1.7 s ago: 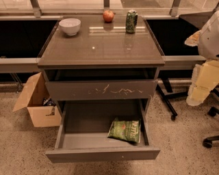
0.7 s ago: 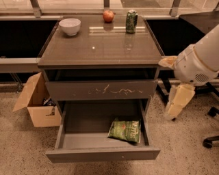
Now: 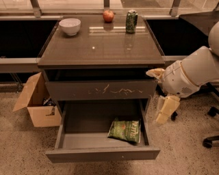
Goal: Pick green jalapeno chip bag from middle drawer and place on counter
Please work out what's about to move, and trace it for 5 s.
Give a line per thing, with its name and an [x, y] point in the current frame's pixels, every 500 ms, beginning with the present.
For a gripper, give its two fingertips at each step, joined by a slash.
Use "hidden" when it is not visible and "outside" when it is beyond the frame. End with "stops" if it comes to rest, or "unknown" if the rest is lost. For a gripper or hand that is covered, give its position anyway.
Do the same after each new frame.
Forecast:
robot gripper with yellow fingers: [146, 73]/[157, 124] [141, 85]/[153, 132] [138, 93]/[149, 139] [135, 99]/[144, 144] [130, 107]/[139, 147] [125, 116]/[133, 151] [124, 116]/[130, 148] [124, 113]/[129, 144] [125, 110]/[127, 138] [124, 114]/[125, 137] [123, 117]/[123, 135]

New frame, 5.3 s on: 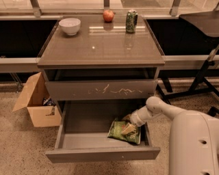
green jalapeno chip bag: [125, 131] [125, 132] [126, 129] [127, 126] [129, 116] [132, 102] [134, 87] [134, 73] [134, 59] [133, 49] [131, 49]
robot gripper with yellow fingers: [122, 119]/[122, 134] [123, 122]/[123, 128] [123, 122]/[124, 126] [124, 120]/[125, 123] [126, 110]/[127, 113] [128, 95]/[130, 99] [130, 81]/[132, 85] [131, 67]/[133, 71] [131, 52]/[133, 56] [131, 42]/[133, 46] [128, 41]/[130, 45]

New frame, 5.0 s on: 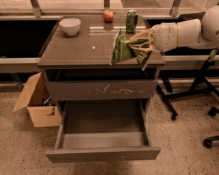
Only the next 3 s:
green jalapeno chip bag: [131, 49] [124, 42] [120, 35] [118, 34] [118, 35] [119, 38] [120, 41]
robot gripper with yellow fingers: [128, 41]/[130, 45] [122, 32]/[123, 37] [120, 24]/[120, 29] [118, 23]/[118, 28] [118, 24]/[118, 29] [127, 17]/[119, 38] [137, 10]/[120, 46]

